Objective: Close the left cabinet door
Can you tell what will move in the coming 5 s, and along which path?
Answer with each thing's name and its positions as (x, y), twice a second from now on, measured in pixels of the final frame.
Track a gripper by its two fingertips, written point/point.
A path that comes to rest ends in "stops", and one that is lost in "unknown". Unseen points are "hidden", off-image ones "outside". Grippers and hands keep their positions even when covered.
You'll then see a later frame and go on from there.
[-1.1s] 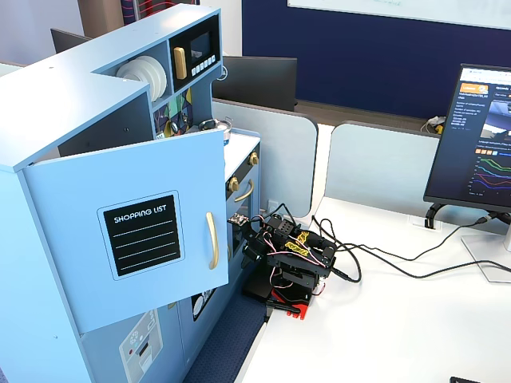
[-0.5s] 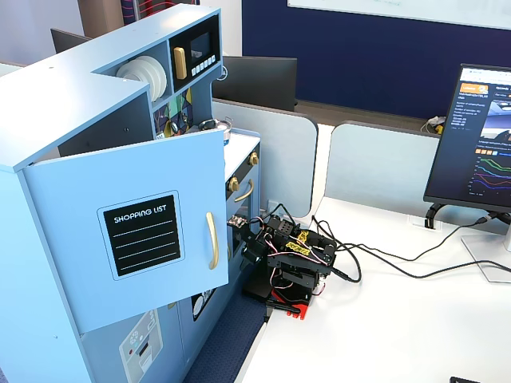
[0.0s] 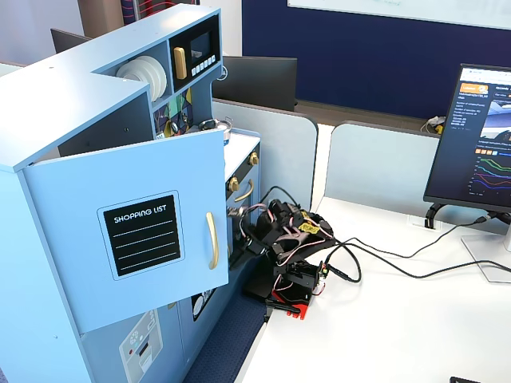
light blue cabinet door with shopping list: (137, 228) (137, 228) (137, 228) (137, 228) (129, 220) (113, 210) (104, 207) stops
black robot gripper: (229, 269)/(232, 271) (233, 253)/(240, 248) (240, 243)/(252, 243) (235, 258)/(242, 267) (203, 242)/(211, 251) (172, 221)/(177, 230) (168, 215)/(171, 222) (197, 228)/(200, 230) (233, 258)/(236, 259) (241, 266)/(243, 267) (241, 266)/(244, 267)

